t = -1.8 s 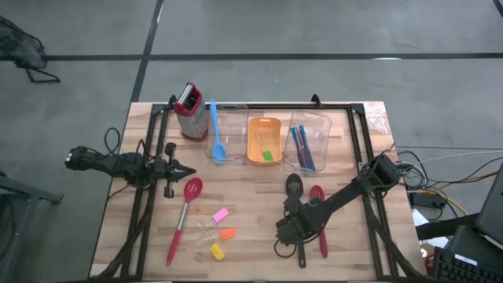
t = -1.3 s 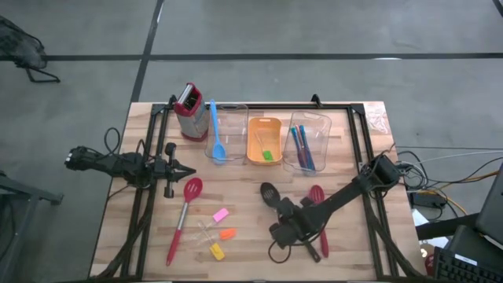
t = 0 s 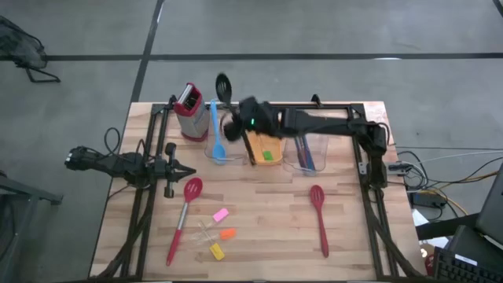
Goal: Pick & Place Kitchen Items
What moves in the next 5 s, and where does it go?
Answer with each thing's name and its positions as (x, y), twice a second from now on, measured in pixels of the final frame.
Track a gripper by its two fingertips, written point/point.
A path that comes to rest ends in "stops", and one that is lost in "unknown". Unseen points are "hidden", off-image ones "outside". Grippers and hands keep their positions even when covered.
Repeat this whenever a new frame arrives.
black slotted spoon: (236, 118) (231, 101) (229, 111) (227, 118) (224, 122) stops
robot's right gripper: (233, 117)/(236, 116) (230, 101)/(233, 100) (226, 111)/(229, 111) (228, 118)/(232, 117) (228, 123)/(229, 122) (237, 145)/(237, 145) (260, 184)/(260, 184) (293, 207)/(294, 206) (311, 214)/(317, 209) (316, 214)/(322, 210) (315, 214)/(322, 210)

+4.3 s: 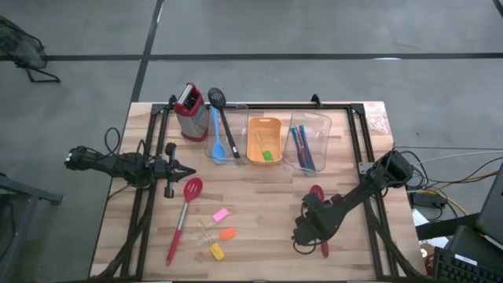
red plastic slotted spoon: (320, 219) (320, 219) (320, 218) (314, 217) (291, 211) (268, 205) (250, 183) (239, 150) (232, 128) stops
robot's right gripper: (316, 213)/(323, 209) (316, 213)/(323, 210) (315, 214)/(320, 211) (312, 213)/(314, 212) (286, 214)/(288, 213) (258, 206)/(259, 204) (243, 180)/(245, 178) (235, 146)/(237, 145) (231, 118)/(233, 117) (227, 117)/(229, 116) (228, 121)/(230, 120)

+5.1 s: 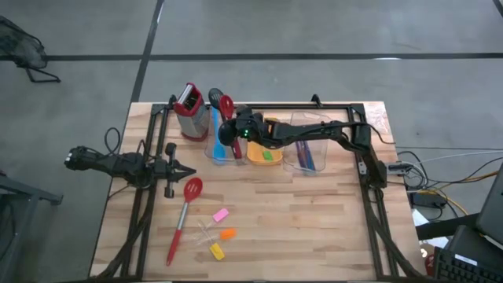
robot's right gripper: (228, 122)/(230, 122) (229, 128)/(232, 127) (227, 137)/(228, 136) (223, 150)/(223, 149) (241, 168)/(241, 167) (274, 181)/(274, 181) (296, 180)/(296, 180) (307, 179)/(307, 179) stops

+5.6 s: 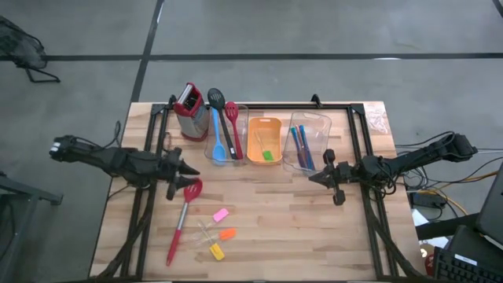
red spoon with metal shaft: (183, 219) (183, 219) (183, 219) (182, 219) (179, 216) (177, 215) (181, 206) (191, 179) (203, 147) (213, 125) (218, 118)
robot's left gripper: (199, 174)/(199, 181) (184, 189)/(186, 196) (182, 192)/(185, 200) (185, 182)/(189, 190) (190, 186)/(191, 191) (194, 188)/(194, 189) (198, 182)/(199, 183) (206, 167)/(207, 168) (202, 128)/(203, 129) (199, 90)/(200, 91) (210, 84)/(211, 85)

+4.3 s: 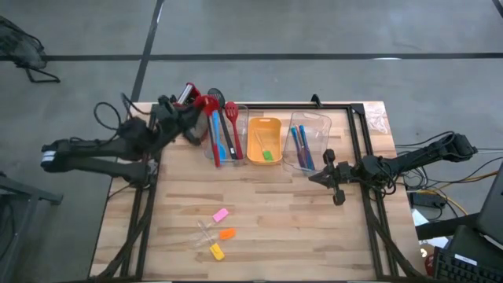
red spoon with metal shaft: (211, 127) (216, 121) (222, 114) (224, 115) (225, 121) (226, 126) (226, 127) (234, 130) stops
robot's left gripper: (197, 101)/(198, 102) (207, 86)/(208, 86) (214, 85)/(215, 85) (218, 89)/(219, 90) (223, 96)/(224, 97) (225, 101)/(226, 102) (225, 103)/(227, 103) (223, 102)/(228, 107) (215, 119)/(217, 125) (210, 164)/(208, 172) (208, 190)/(205, 197)

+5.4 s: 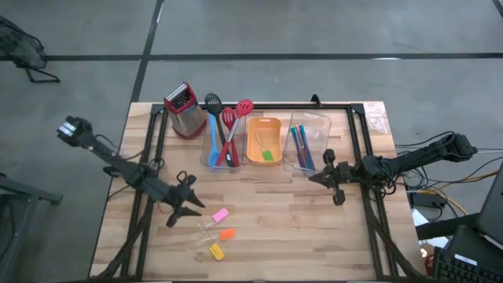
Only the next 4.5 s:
pink silicone brush: (211, 222) (211, 222) (211, 222) (211, 222) (212, 223) (212, 223) (215, 221) (223, 202) (239, 161) (256, 134)
robot's left gripper: (204, 205)/(201, 213) (213, 208)/(211, 219) (219, 207)/(219, 219) (222, 213)/(223, 224) (223, 213)/(224, 223) (222, 216)/(222, 220) (225, 216)/(225, 218) (231, 198)/(232, 200) (254, 159)/(254, 161) (266, 122)/(267, 123)

